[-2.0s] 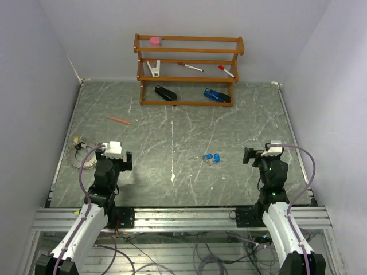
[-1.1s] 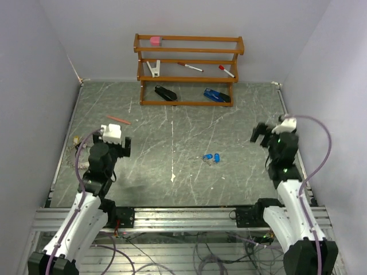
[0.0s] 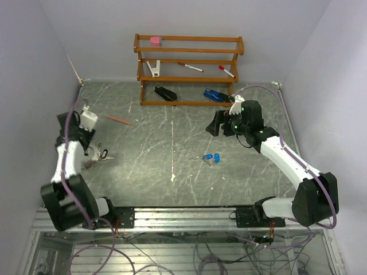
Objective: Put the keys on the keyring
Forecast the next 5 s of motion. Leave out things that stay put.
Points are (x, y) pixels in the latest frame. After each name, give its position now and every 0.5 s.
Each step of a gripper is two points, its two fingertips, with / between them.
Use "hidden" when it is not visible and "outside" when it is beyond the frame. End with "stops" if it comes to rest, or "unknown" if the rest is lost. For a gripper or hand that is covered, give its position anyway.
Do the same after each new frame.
large metal keyring with tagged keys: (84, 154) (84, 154) (84, 154) (84, 154) (84, 154) (84, 154) (84, 154) (84, 154) (83, 154) (84, 155) (109, 144)
robot's left gripper: (67, 140)/(80, 146) (71, 137)/(83, 142) (71, 152)/(82, 157) (69, 164)/(79, 169) (74, 158)/(78, 165) (84, 167)/(86, 175) (81, 161)/(83, 169) (83, 165)/(84, 171) (83, 168)/(83, 168) (88, 163)/(88, 163) (106, 144)/(106, 144)
robot's right gripper: (207, 128)/(221, 127) (206, 133)/(217, 131) (198, 131)/(207, 129) (187, 137)/(196, 134) (184, 141)/(193, 137) (183, 140)/(191, 137) (180, 141)/(188, 137) (177, 141)/(186, 137) (177, 142)/(186, 138) (178, 141)/(187, 138) (182, 131)/(190, 126)

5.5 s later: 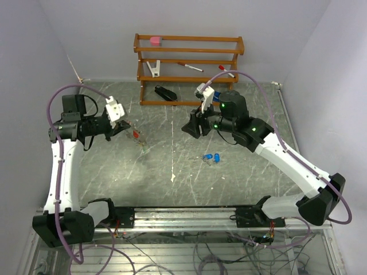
large metal keyring with tagged keys: (133, 132) (154, 140) (162, 144) (158, 143) (163, 151) (172, 148) (175, 137) (173, 139) (176, 137) (164, 141) (164, 140)
robot's left gripper: (130, 126)/(130, 126) (145, 123)/(145, 123) (155, 130)/(155, 130) (157, 134)/(157, 134) (162, 142)/(162, 142) (167, 134)/(167, 134) (173, 127)/(173, 127) (174, 127)/(174, 127) (173, 127)/(173, 127) (164, 134)/(164, 134) (158, 133)/(158, 133)
robot's right gripper: (182, 128)/(188, 122) (179, 133)/(184, 125) (176, 128)/(179, 121) (171, 124)/(174, 119) (168, 126)/(169, 120) (171, 140)/(172, 134) (179, 141)/(182, 134) (186, 131)/(190, 125) (184, 128)/(187, 122) (186, 135)/(188, 129) (186, 141)/(188, 135)

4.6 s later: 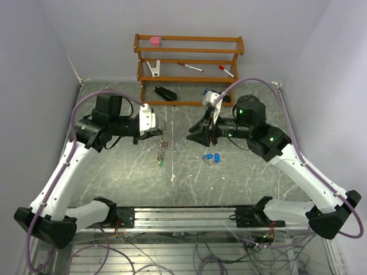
large metal keyring with tagged keys: (163, 142) (165, 139) (167, 138) (168, 141) (167, 147) (173, 145) (177, 146) (179, 147) (179, 149) (185, 149) (183, 150)
robot's left gripper: (163, 133)/(163, 133) (158, 133)/(158, 133) (160, 131)/(160, 131) (170, 130)/(170, 130) (172, 133)/(172, 133) (177, 133)/(177, 133) (180, 133)/(180, 133) (181, 134)/(181, 134) (180, 137)/(180, 139) (180, 138)/(180, 140) (182, 139)/(182, 141)
robot's right gripper: (187, 136)/(188, 130) (186, 140)/(187, 135) (184, 138)/(186, 134) (183, 134)/(186, 129) (183, 134)/(185, 128) (182, 134)/(183, 128) (181, 133)/(182, 128) (181, 132)/(182, 131) (183, 136)/(183, 135) (184, 139)/(184, 138) (184, 139)/(184, 139)

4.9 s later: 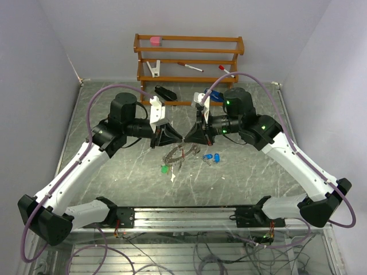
large metal keyring with tagged keys: (182, 150) (184, 151) (184, 152) (181, 151) (181, 149) (176, 146) (175, 149) (174, 145) (174, 146) (171, 143) (171, 144)
robot's left gripper: (182, 138)/(182, 141) (183, 140)/(183, 140) (183, 139)/(183, 139) (184, 138)/(184, 139) (184, 139)/(184, 139) (174, 136)/(174, 136) (172, 139)/(172, 139) (173, 135)/(173, 135) stops
robot's right gripper: (184, 140)/(184, 139) (184, 139)/(184, 138) (184, 139)/(184, 138) (183, 138)/(183, 138) (184, 139)/(185, 134) (196, 124)/(202, 115) (204, 121)/(211, 115) (205, 123)/(211, 118) (204, 125)/(209, 120) (206, 128)/(210, 125) (209, 136)/(214, 135)

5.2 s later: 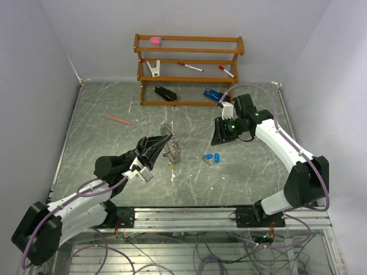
large metal keyring with tagged keys: (171, 144) (174, 145) (172, 144) (172, 144) (172, 144) (173, 144) (174, 148) (175, 153) (176, 158) (177, 160) (178, 161)
key with blue tag: (207, 158) (207, 158) (207, 158) (207, 158) (207, 158) (206, 158) (203, 154) (198, 148) (193, 142) (190, 148) (185, 154)
robot's left gripper: (172, 135)/(172, 135) (172, 135)/(172, 135) (171, 134)/(171, 134) (171, 134)/(171, 134) (171, 133)/(171, 133) (171, 134)/(171, 134) (172, 133)/(172, 133) (174, 138)/(174, 138) (176, 149)/(176, 149) (177, 153)/(177, 153) (178, 153)/(178, 153)
robot's right gripper: (212, 144)/(216, 143) (210, 154)/(215, 153) (202, 153)/(207, 150) (199, 155)/(203, 152) (201, 157)/(204, 155) (202, 156)/(202, 156) (203, 145)/(203, 144) (199, 129)/(200, 129) (195, 134)/(195, 134) (190, 144)/(190, 144) (186, 148)/(186, 147)

